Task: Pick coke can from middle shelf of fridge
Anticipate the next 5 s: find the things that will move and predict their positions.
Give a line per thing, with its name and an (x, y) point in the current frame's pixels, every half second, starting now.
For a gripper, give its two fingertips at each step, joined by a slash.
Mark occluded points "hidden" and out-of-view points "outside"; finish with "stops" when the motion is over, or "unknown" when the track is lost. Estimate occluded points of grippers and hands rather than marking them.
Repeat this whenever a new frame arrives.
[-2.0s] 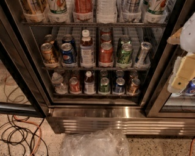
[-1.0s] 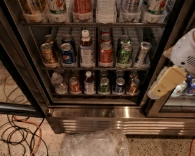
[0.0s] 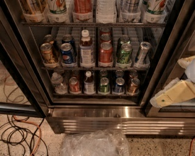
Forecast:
robot gripper: (152, 103)/(178, 61) (140, 105)/(169, 70) (126, 108)/(157, 77) (112, 113)/(145, 86) (107, 112)/(140, 84) (99, 107)/(132, 80) (95, 96)/(126, 72) (96, 94)/(124, 72) (98, 88)/(115, 74) (97, 79)/(119, 62) (95, 71)/(122, 50)

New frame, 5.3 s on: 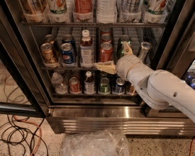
robot gripper: (94, 65)/(125, 42) (92, 66)/(121, 42) (89, 67)/(118, 42) (88, 67)/(115, 42) (90, 64)/(113, 42) (90, 63)/(114, 41) (92, 62)/(115, 42) (95, 61)/(116, 44) (97, 60)/(118, 46) (91, 65)/(113, 48) (89, 67)/(111, 49)

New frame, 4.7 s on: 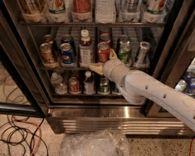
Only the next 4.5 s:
red coke can: (104, 53) (103, 53) (102, 53) (103, 52) (104, 51) (101, 47) (92, 40) (94, 43) (99, 46) (119, 43)
white-capped tea bottle: (86, 50) (86, 50) (86, 49) (86, 49) (86, 49) (85, 49) (82, 50) (83, 50) (87, 50) (87, 50)
robot gripper: (89, 66)/(111, 49) (90, 64)/(111, 49) (94, 57)/(109, 48) (95, 55)/(110, 46) (96, 54)/(111, 45) (93, 51)/(108, 42) (83, 46)/(99, 34) (85, 48)/(101, 37) (91, 52)/(107, 39) (110, 48)/(128, 36)

